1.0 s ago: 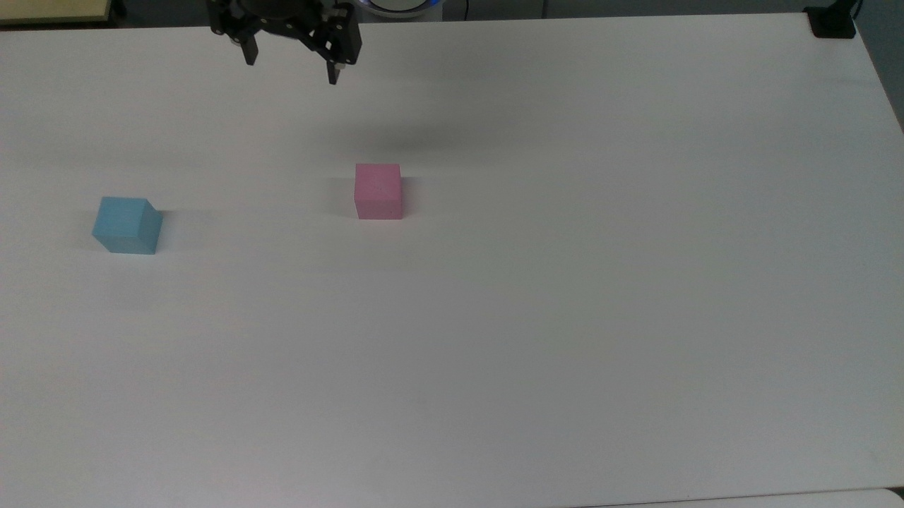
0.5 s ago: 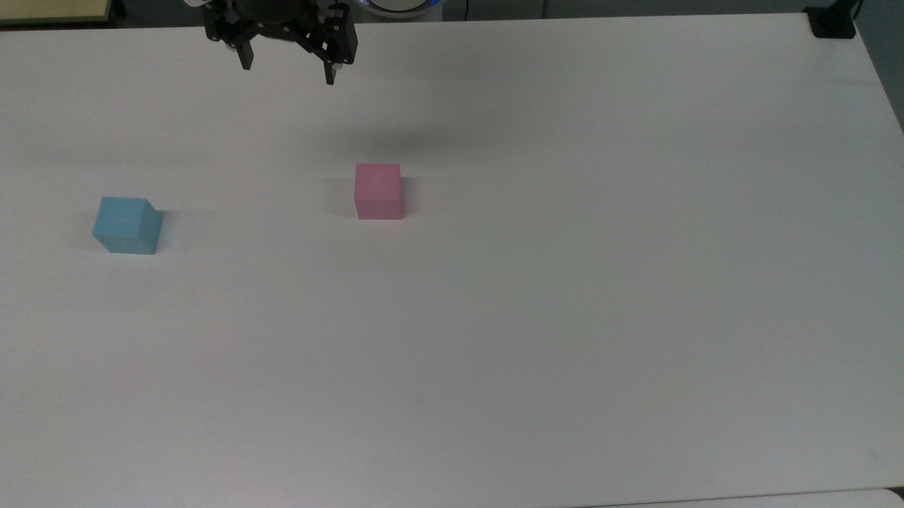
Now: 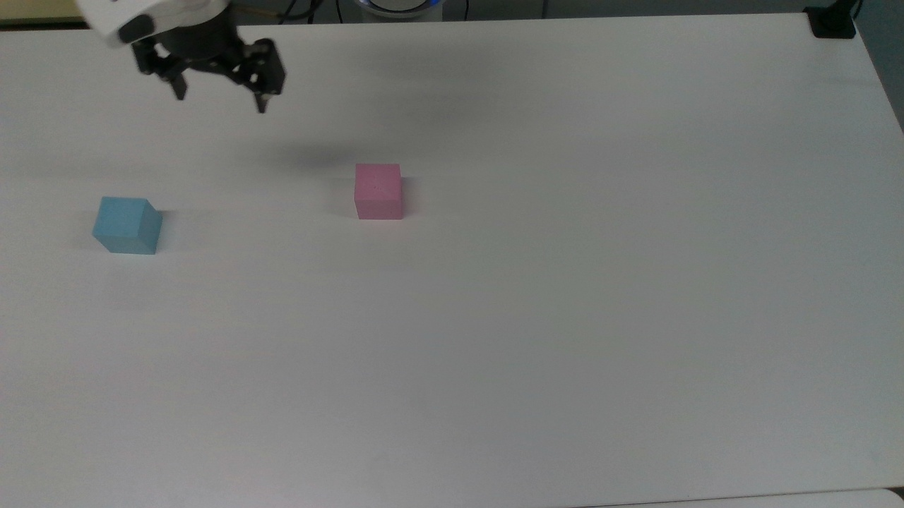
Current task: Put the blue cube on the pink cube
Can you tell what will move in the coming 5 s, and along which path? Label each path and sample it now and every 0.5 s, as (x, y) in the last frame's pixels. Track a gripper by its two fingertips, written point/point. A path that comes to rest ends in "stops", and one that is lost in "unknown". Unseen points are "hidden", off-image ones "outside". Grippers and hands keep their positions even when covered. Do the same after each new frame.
blue cube: (127, 226) (127, 226) (126, 233) (128, 241) (123, 241) (123, 241) (131, 236) (192, 216) (351, 211) (372, 174) (368, 153)
gripper: (184, 95)/(258, 108) (87, 144)/(158, 157) (75, 195)/(140, 209) (84, 208)/(148, 222) (87, 199)/(152, 210) (95, 220)/(157, 231) (103, 243)/(147, 251) (173, 216)/(218, 217) (334, 219)/(378, 217) (353, 173)/(395, 168) (349, 157)/(391, 155)

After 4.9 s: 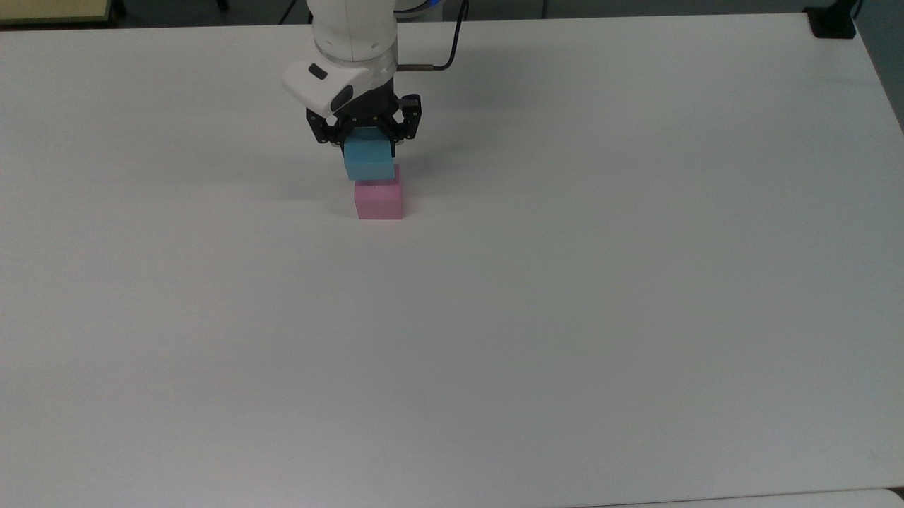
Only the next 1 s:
blue cube: (369, 151) (368, 166) (365, 170)

